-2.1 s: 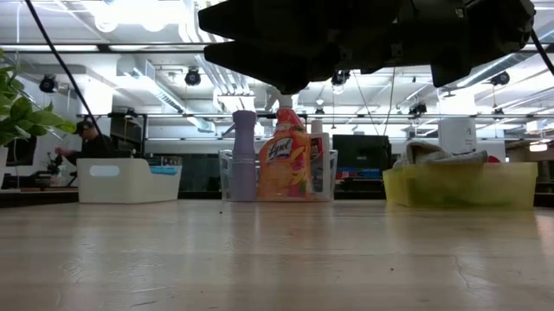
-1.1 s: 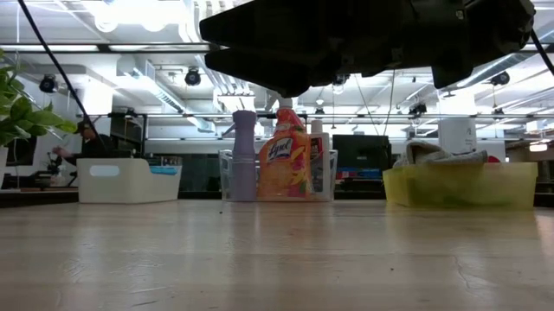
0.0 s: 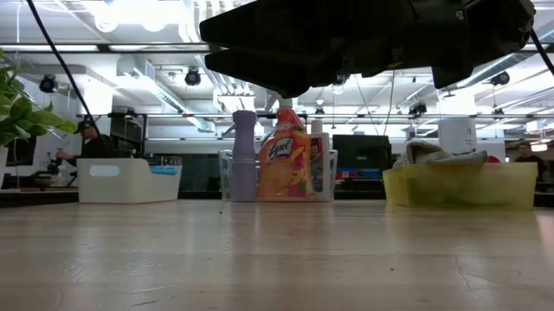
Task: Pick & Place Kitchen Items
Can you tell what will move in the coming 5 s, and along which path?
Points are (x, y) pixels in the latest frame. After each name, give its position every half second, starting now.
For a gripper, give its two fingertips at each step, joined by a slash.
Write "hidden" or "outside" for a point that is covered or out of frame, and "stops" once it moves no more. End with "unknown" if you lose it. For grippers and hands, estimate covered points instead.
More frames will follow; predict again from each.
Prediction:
blue sponge: hidden hidden hidden hidden (182, 35) (176, 69) (168, 111) (160, 153) (158, 162) stops
robot's left gripper: outside outside outside outside (168, 8)/(168, 8) (179, 78)/(179, 78) (153, 122)/(153, 122) (144, 136)/(148, 136) (156, 106)/(170, 105) (191, 48)/(187, 32) (161, 6)/outside
robot's right gripper: (201, 32)/(206, 61) (203, 27)/(207, 57) (203, 26)/(206, 56) outside/(201, 32) outside/(200, 23) outside/(200, 21) outside/(201, 20) outside/(201, 21) outside outside outside

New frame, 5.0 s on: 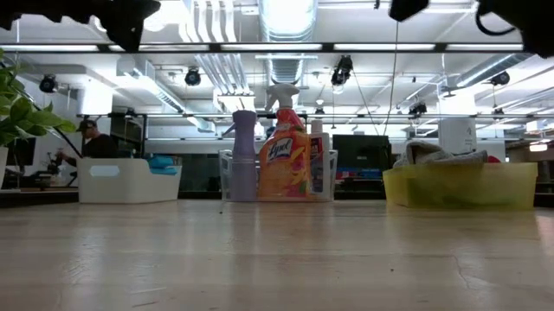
robot's left gripper: (161, 6)/outside outside (100, 42)/(57, 21) (118, 57)/(94, 44) (115, 40)/(92, 26) (120, 64)/(103, 53) (121, 74)/(101, 62) (118, 64)/(90, 47) (116, 57)/(84, 42) (119, 59)/(90, 47) (119, 60)/(90, 48)
robot's right gripper: outside outside outside outside outside/(479, 15) (507, 25)/(459, 53) (502, 36)/(456, 61) (500, 37)/(456, 63) (499, 40)/(455, 62) (499, 32)/(455, 56) (499, 31)/(455, 55)

